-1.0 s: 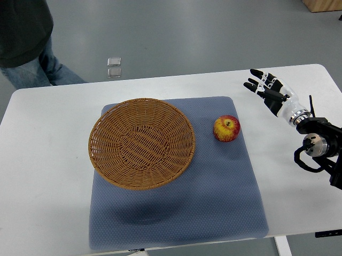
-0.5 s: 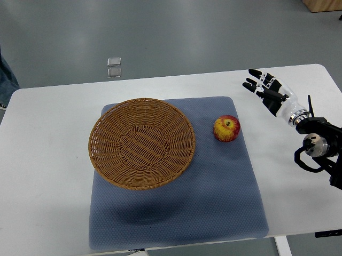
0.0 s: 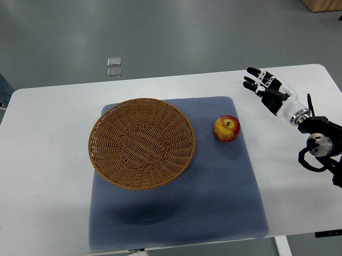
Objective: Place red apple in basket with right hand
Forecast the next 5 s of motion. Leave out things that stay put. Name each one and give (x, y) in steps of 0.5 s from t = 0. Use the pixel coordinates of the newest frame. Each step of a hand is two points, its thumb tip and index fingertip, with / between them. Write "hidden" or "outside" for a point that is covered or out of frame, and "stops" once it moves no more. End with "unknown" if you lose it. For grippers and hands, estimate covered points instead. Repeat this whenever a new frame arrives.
red apple: (227, 129) (227, 129) (227, 129) (227, 129) (227, 129) (227, 129) (225, 122) (223, 115) (207, 109) (144, 115) (143, 141)
black and white robot hand: (257, 92)/(244, 84) (258, 91)/(245, 82) (260, 90)/(246, 81) (246, 101)/(230, 95) (213, 128)/(204, 106) (218, 134)/(209, 113) (218, 129)/(210, 108) (217, 124)/(210, 103) (203, 120)/(195, 99) (143, 130)/(128, 107) (140, 150)/(124, 129)

